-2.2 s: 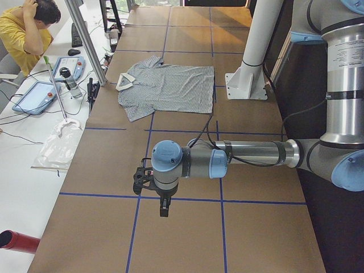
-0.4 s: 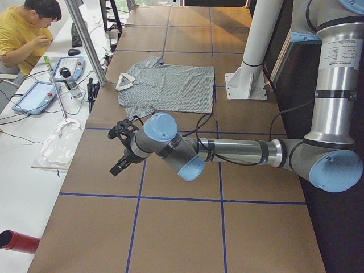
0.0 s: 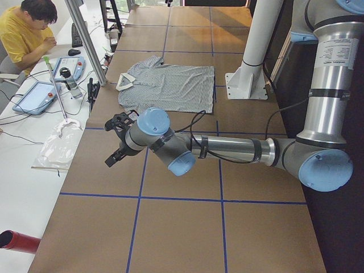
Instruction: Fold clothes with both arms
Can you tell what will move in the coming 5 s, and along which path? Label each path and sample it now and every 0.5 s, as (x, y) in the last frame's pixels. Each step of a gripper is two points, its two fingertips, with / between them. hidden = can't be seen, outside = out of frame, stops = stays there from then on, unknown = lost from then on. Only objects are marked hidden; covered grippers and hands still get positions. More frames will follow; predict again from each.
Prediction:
robot's right gripper: (168, 8)/(166, 5) (156, 29)/(156, 25) (152, 49)/(153, 46) (152, 55)/(154, 51) (154, 57)/(155, 54) (154, 58)/(155, 55) (153, 57)/(154, 57) (148, 57)/(148, 57) (145, 67)/(145, 67) (145, 70)/(145, 70) (143, 72)/(146, 69)

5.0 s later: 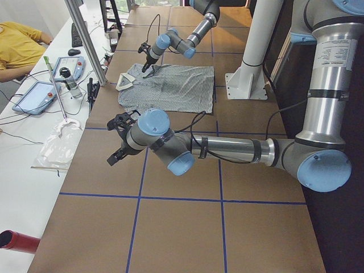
robot's left gripper: (113, 161)/(130, 149) (113, 161)/(130, 149) (113, 150)/(129, 137) (126, 128)/(137, 115) (126, 116)/(130, 105) (123, 120)/(125, 111) (125, 123)/(127, 115) (128, 123)/(131, 115) (130, 123)/(132, 116) (130, 121)/(132, 117) (131, 114)/(131, 114)
robot's right gripper: (143, 72)/(146, 69) (141, 72)/(146, 65) (144, 58)/(146, 51) (151, 36)/(150, 30) (156, 27)/(154, 22) stops

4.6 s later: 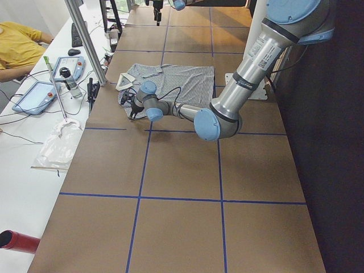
robot's left gripper: (130, 119)/(132, 116) (130, 113)/(131, 113) (135, 97)/(135, 96) (142, 90)/(142, 90) (143, 88)/(144, 82) (150, 91)/(153, 81) (166, 90)/(170, 79) (190, 99)/(192, 87) (207, 111)/(206, 100) (209, 114)/(209, 107) (209, 114)/(209, 109)
robot's right gripper: (158, 27)/(156, 22) (158, 27)/(156, 22) (159, 26)/(156, 22) (159, 27)/(156, 22) (159, 27)/(157, 22) (165, 36)/(165, 32) (188, 54)/(189, 50) (206, 60)/(207, 56) stops

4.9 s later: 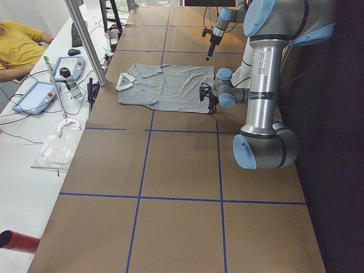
striped polo shirt: (167, 88) (167, 88) (167, 88) (167, 88) (167, 88) (167, 88) (171, 87) (175, 86) (179, 84) (174, 86) (170, 87)
robot's left gripper: (209, 114)/(209, 109) (209, 113)/(209, 113) (209, 112)/(209, 112) (210, 111)/(210, 111) (210, 111)/(210, 111) (210, 111)/(210, 111) (212, 102)/(212, 102) (223, 74)/(223, 74) (216, 74)/(216, 74) (195, 75)/(195, 75) (173, 81)/(173, 80)
robot's right gripper: (207, 61)/(208, 56) (207, 61)/(208, 56) (209, 64)/(210, 60) (210, 68)/(211, 65) (211, 69)/(213, 66) (212, 68)/(212, 68) (211, 64)/(211, 63) (218, 40)/(219, 40) (215, 37)/(215, 37) (196, 35)/(196, 35) (178, 41)/(178, 41)

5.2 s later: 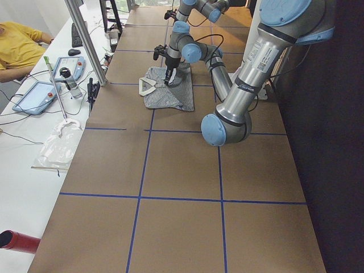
robot's left gripper: (166, 84)/(166, 84) (149, 96)/(149, 96) (145, 107)/(145, 107) (146, 112)/(148, 107) (151, 110)/(156, 100) (176, 105)/(178, 94) (188, 108)/(189, 101) (188, 109)/(188, 103) (188, 111)/(188, 105) (189, 111)/(189, 106) (188, 109)/(188, 108)
robot's right gripper: (171, 45)/(171, 45) (160, 54)/(160, 54) (156, 62)/(156, 62) (155, 64)/(157, 61) (156, 57)/(157, 50) (160, 53)/(160, 46) stops

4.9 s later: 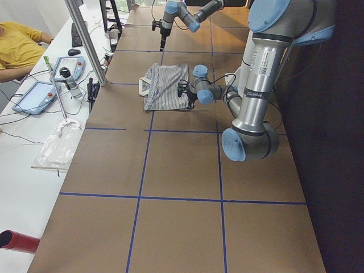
striped polo shirt: (166, 88) (164, 92) (158, 98) (150, 107) (143, 115) stops
robot's left gripper: (189, 108)/(189, 108) (180, 115)/(180, 115) (156, 127)/(156, 127) (120, 134)/(120, 134) (108, 140)/(109, 139) (102, 139)/(110, 132) (104, 138)/(114, 129) (105, 138)/(115, 129) stops
robot's right gripper: (161, 52)/(162, 45) (161, 52)/(162, 45) (162, 52)/(162, 46) (162, 53)/(163, 46) (162, 54)/(163, 48) (157, 67)/(160, 60) (152, 79)/(158, 74) (149, 89)/(154, 85) (146, 92)/(151, 89) (147, 92)/(150, 90) (148, 91)/(149, 91)

